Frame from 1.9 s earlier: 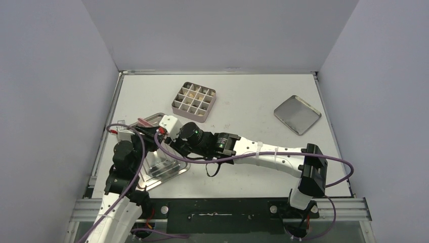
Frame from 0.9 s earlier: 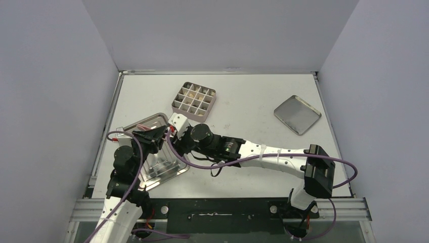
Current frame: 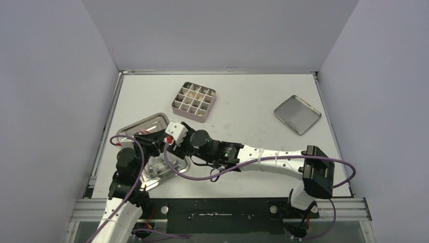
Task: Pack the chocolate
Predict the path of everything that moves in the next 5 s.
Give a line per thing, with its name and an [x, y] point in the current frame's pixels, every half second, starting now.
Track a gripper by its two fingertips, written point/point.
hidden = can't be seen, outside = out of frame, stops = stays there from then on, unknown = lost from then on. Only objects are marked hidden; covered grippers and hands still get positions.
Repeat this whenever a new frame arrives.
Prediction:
pink tongs: [152, 135] [152, 135] [153, 136] [156, 132] [156, 141] [155, 153] [154, 159] stops
left gripper: [167, 130]/[165, 136] [166, 131]/[164, 137] [163, 132]/[161, 138] [149, 127]/[147, 139] [121, 121]/[127, 138] [102, 119]/[114, 138] [99, 121]/[112, 139] [97, 122]/[111, 141] [95, 123]/[110, 143] stops
right gripper: [165, 145]/[168, 140] [163, 147]/[166, 142] [160, 148]/[162, 143] [160, 140]/[164, 136] [158, 145]/[161, 140] [154, 156]/[155, 150] [151, 160]/[152, 155] stops

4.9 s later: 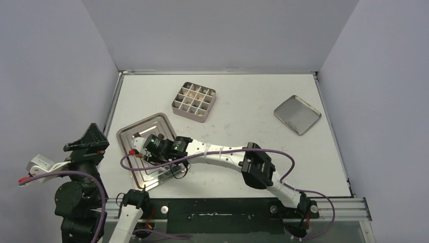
left gripper: [93, 123]/[109, 143] [93, 122]/[108, 143] [93, 122]/[108, 143] [93, 123]/[108, 143] [93, 123]/[108, 144] [98, 123]/[112, 142] [115, 123]/[127, 140] [125, 124]/[135, 140] stops
right gripper: [149, 162]/[150, 156] [147, 163]/[148, 158] [144, 164]/[146, 159] [147, 164]/[148, 159] [150, 163]/[152, 158] [158, 154]/[160, 149] [181, 122]/[184, 117] [189, 116]/[192, 111] [190, 116]/[193, 111] [190, 117]/[194, 112] [187, 118]/[190, 113]

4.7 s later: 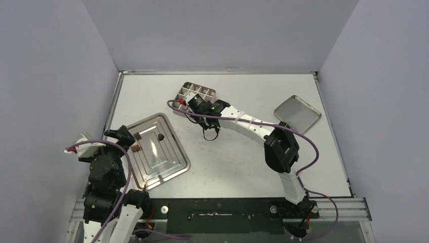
left gripper: [124, 126]/[135, 140] [121, 125]/[132, 140] [119, 124]/[130, 140] [116, 124]/[128, 140] [113, 124]/[127, 140] stops
right gripper: [190, 116]/[193, 111] [184, 119]/[187, 114] [178, 122]/[181, 117] [172, 132]/[175, 127] [168, 141]/[170, 136] [167, 143]/[170, 138] stops

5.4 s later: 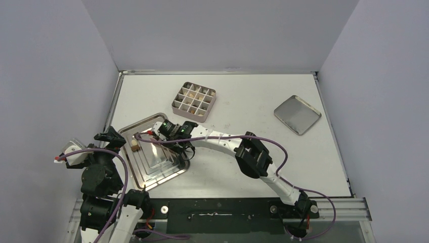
pink tongs: [167, 144] [167, 143] [166, 143] [163, 141] [164, 142] [163, 141] [160, 143] [157, 145] [156, 146] [159, 143] [161, 140]
left gripper: [111, 126]/[125, 142] [111, 126]/[125, 142] [111, 126]/[125, 142] [111, 126]/[125, 142] [111, 126]/[125, 142] [111, 126]/[125, 142] [110, 127]/[125, 143] [110, 127]/[125, 143] [112, 126]/[128, 141] [118, 123]/[135, 135] [124, 121]/[143, 129]
right gripper: [166, 145]/[168, 140] [165, 145]/[168, 140] [164, 144]/[167, 139] [163, 143]/[166, 138] [165, 144]/[167, 139] [164, 144]/[166, 139] [161, 146]/[164, 141] [157, 148]/[160, 143] [158, 149]/[160, 144] [161, 147]/[164, 142] [165, 144]/[168, 140]

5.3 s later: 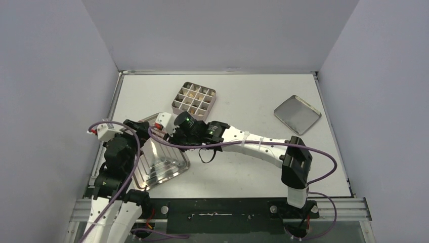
pink tongs: [163, 138] [162, 142] [154, 150] [150, 155] stops
left gripper: [127, 119]/[148, 125] [128, 119]/[145, 132] [115, 122]/[130, 137] [109, 124]/[124, 139] stops
right gripper: [168, 143]/[170, 138] [167, 146]/[170, 141] [159, 151]/[162, 146] [155, 155]/[157, 150] [152, 158]/[154, 153] stops

